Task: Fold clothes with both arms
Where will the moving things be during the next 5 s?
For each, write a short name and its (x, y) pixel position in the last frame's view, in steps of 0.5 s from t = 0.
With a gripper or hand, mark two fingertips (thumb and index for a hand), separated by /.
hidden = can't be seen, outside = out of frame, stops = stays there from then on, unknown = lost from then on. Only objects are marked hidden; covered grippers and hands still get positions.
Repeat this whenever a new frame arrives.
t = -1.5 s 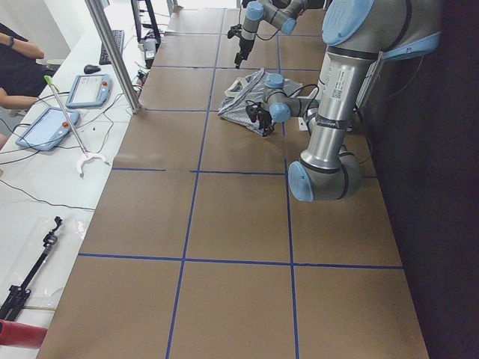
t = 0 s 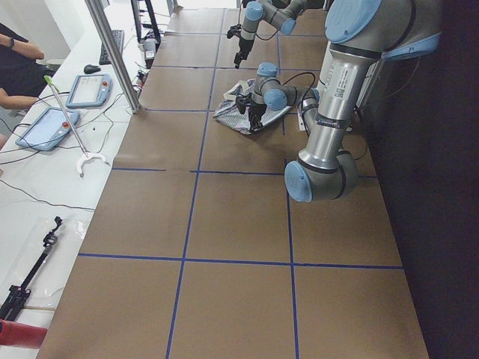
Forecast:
striped shirt: (250, 108) (246, 112) (243, 117) (234, 121) (222, 125) (219, 126) stops
robot's left gripper: (250, 133)/(250, 133) (229, 137)/(229, 137) (209, 145)/(209, 144) (183, 139)/(183, 139) (169, 139)/(169, 139) (168, 149)/(168, 144) (174, 144)/(175, 138) stops
robot's right gripper: (238, 70)/(245, 62) (238, 70)/(245, 63) (239, 71)/(246, 64) (239, 72)/(246, 64) (238, 74)/(245, 67) (237, 82)/(243, 76) (241, 96)/(246, 88) (249, 109)/(251, 98) (255, 113)/(255, 102) stops

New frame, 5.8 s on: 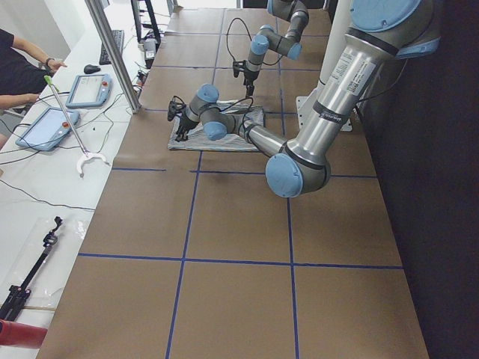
bystander's left hand: (58, 69)/(67, 67) (57, 69)/(66, 67) (57, 69)/(66, 67) (57, 69)/(66, 67) (57, 69)/(66, 67) (55, 70)/(63, 68) (54, 70)/(60, 69) (52, 71)/(58, 72) outside outside outside
robot's left gripper: (178, 141)/(178, 134) (181, 143)/(182, 137) (182, 144)/(182, 138) (182, 144)/(182, 138) (182, 143)/(182, 137) (182, 141)/(183, 134) (185, 140)/(185, 133) (185, 139)/(186, 132) (186, 137)/(187, 130) stops
robot's right gripper: (247, 99)/(245, 88) (237, 112)/(235, 99) (237, 115)/(235, 102) (236, 111)/(233, 98) (227, 97)/(224, 84) (216, 95)/(214, 82) (204, 108)/(204, 95) (204, 111)/(203, 98) (195, 99)/(194, 86) (208, 94)/(209, 84) (234, 98)/(240, 92)

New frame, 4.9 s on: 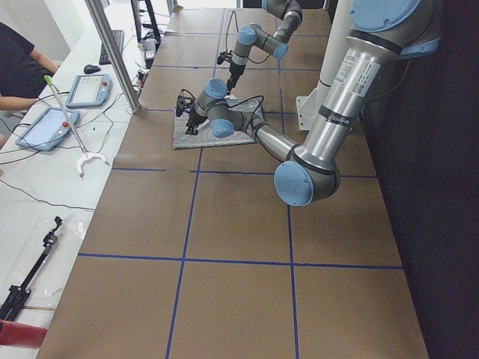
striped shirt: (219, 123) (219, 123) (219, 123) (219, 123) (219, 123) (219, 123) (224, 121) (229, 120) (232, 118) stops
robot's left gripper: (188, 134)/(188, 127) (188, 134)/(188, 127) (188, 134)/(189, 127) (188, 135)/(189, 127) (188, 135)/(189, 127) (188, 134)/(189, 127) (196, 129)/(195, 121) (231, 117)/(229, 110) (260, 118)/(257, 112) (275, 130)/(271, 124) (284, 136)/(280, 130)
robot's right gripper: (231, 97)/(237, 90) (247, 105)/(254, 99) (252, 107)/(258, 101) (253, 107)/(259, 101) (254, 106)/(257, 103) (256, 106)/(257, 105) (256, 103)/(257, 102) (266, 99)/(266, 98) (272, 99)/(272, 99) stops

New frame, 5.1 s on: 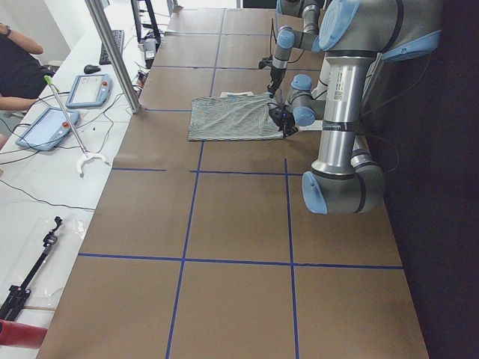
striped shirt: (236, 117) (236, 117) (236, 117) (237, 116) (237, 116) (237, 114) (234, 113) (228, 115) (222, 116) (219, 117) (217, 117)
robot's left gripper: (285, 137)/(280, 131) (285, 139)/(281, 134) (285, 140)/(281, 135) (285, 140)/(282, 136) (283, 135)/(283, 135) (285, 123)/(285, 122) (263, 109)/(263, 109) (233, 111)/(233, 111) (211, 121)/(211, 121) (197, 132)/(196, 129) (197, 127)/(197, 122)
robot's right gripper: (272, 99)/(273, 99) (272, 99)/(273, 98) (272, 99)/(273, 98) (273, 99)/(273, 98) (273, 99)/(273, 98) (276, 90)/(277, 90) (260, 83)/(260, 82) (228, 85)/(228, 85) (207, 97)/(208, 97) (196, 98)/(199, 97) (184, 89)/(194, 85)

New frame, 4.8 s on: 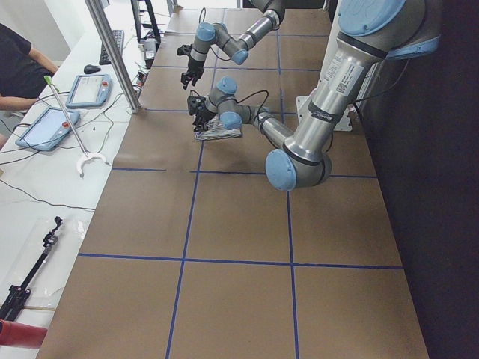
robot's left gripper: (195, 132)/(195, 126) (203, 117)/(203, 117) (205, 121)/(205, 121) (186, 127)/(186, 127) (172, 127)/(172, 127) (169, 128)/(169, 128) (170, 129)/(170, 129) (170, 130)/(170, 130) (171, 132)/(171, 132) (163, 147)/(163, 147) (150, 179)/(150, 179)
robot's right gripper: (187, 92)/(194, 89) (185, 87)/(196, 83) (190, 86)/(201, 82) (194, 86)/(205, 81) (204, 97)/(212, 92) (212, 106)/(212, 106) (207, 112)/(207, 112) (193, 113)/(193, 113) (174, 97)/(174, 97) (177, 65)/(177, 65) (190, 30)/(190, 30)

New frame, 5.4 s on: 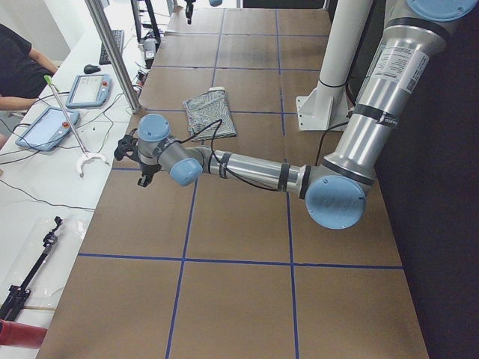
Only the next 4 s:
robot's left gripper: (141, 200)/(141, 200) (150, 224)/(152, 219) (174, 257)/(186, 231) (182, 266)/(193, 240) (198, 260)/(205, 233) (203, 249)/(210, 223) (208, 239)/(214, 214) (207, 245)/(213, 220) (203, 250)/(210, 225)
robot's right gripper: (199, 9)/(199, 9) (212, 4)/(212, 3) (217, 6)/(218, 1) (220, 8)/(221, 2) (222, 10)/(222, 4) stops

